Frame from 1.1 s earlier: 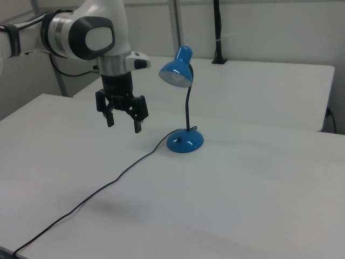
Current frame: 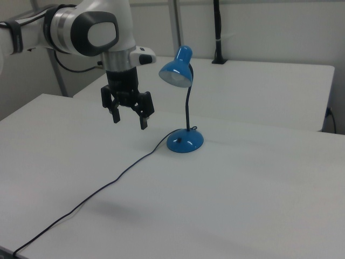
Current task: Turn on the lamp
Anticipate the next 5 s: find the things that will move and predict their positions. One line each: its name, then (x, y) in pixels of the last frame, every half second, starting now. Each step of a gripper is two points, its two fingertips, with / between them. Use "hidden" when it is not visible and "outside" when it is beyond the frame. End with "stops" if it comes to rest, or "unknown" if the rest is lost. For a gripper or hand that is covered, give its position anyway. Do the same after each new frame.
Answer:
gripper: (144, 128)/(119, 123) (138, 131)/(125, 128) (141, 125)/(140, 125) (160, 132)/(160, 132) (164, 133)/(164, 133) (172, 136)/(171, 136) (178, 137)/(177, 137) (180, 137)/(180, 137) (181, 137)/(180, 137) (182, 136)/(181, 136) (181, 127)/(181, 127)

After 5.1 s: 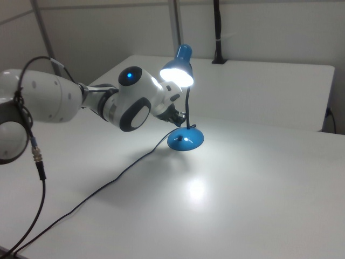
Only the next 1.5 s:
gripper: (180, 125)/(179, 125) (147, 138)/(145, 137) (137, 143)/(123, 139) (141, 131)/(119, 124)

